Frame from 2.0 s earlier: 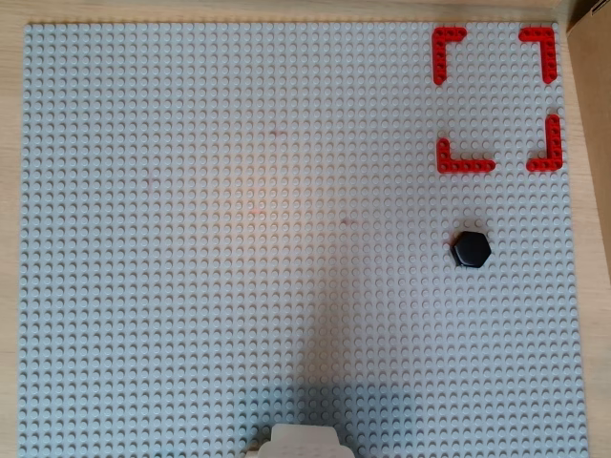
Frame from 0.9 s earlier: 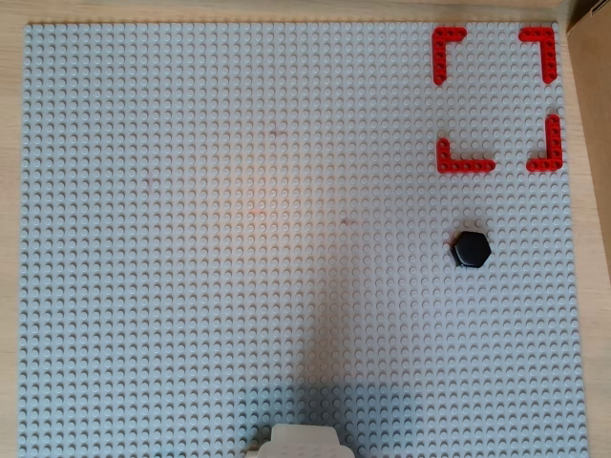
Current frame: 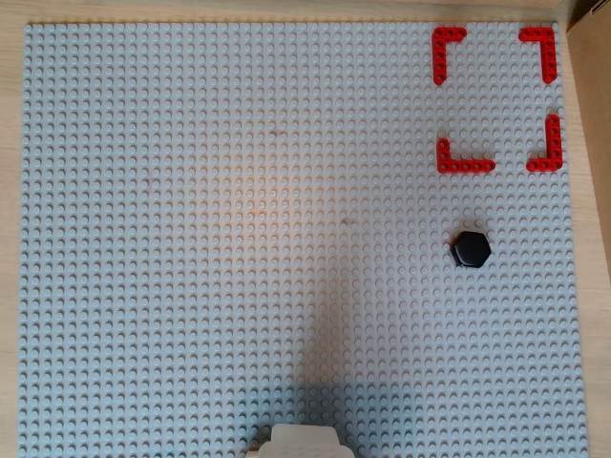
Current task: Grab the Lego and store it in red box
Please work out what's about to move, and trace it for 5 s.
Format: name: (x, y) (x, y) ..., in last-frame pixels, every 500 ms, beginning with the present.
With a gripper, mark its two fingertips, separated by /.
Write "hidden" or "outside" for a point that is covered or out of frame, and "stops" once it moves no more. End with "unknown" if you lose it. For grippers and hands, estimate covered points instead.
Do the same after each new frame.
white robot gripper: outside outside outside (305, 353)/(337, 362) (376, 193)/(402, 198) (470, 212)/(496, 223) (457, 228)/(499, 248) (444, 239)/(497, 263) (445, 246)/(498, 270) (449, 249)/(501, 273) (447, 246)/(497, 269)

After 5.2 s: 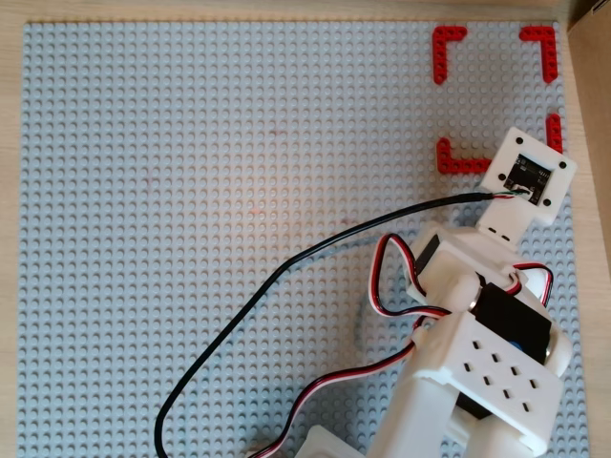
white robot gripper: (447, 245)/(495, 267) (451, 243)/(498, 265) (448, 241)/(493, 260) (449, 241)/(484, 258) (451, 238)/(486, 254) (463, 219)/(500, 235) (462, 171)/(502, 186) (442, 125)/(481, 136) (469, 109)/(504, 121) (484, 107)/(519, 120) (484, 108)/(524, 124)

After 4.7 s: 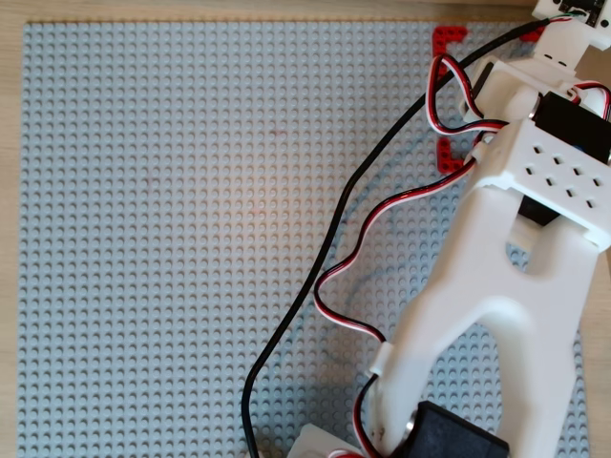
white robot gripper: (484, 107)/(519, 120) (482, 110)/(524, 127) (470, 124)/(514, 141) (451, 168)/(492, 183) (432, 211)/(470, 225) (421, 238)/(456, 250) outside outside outside outside outside

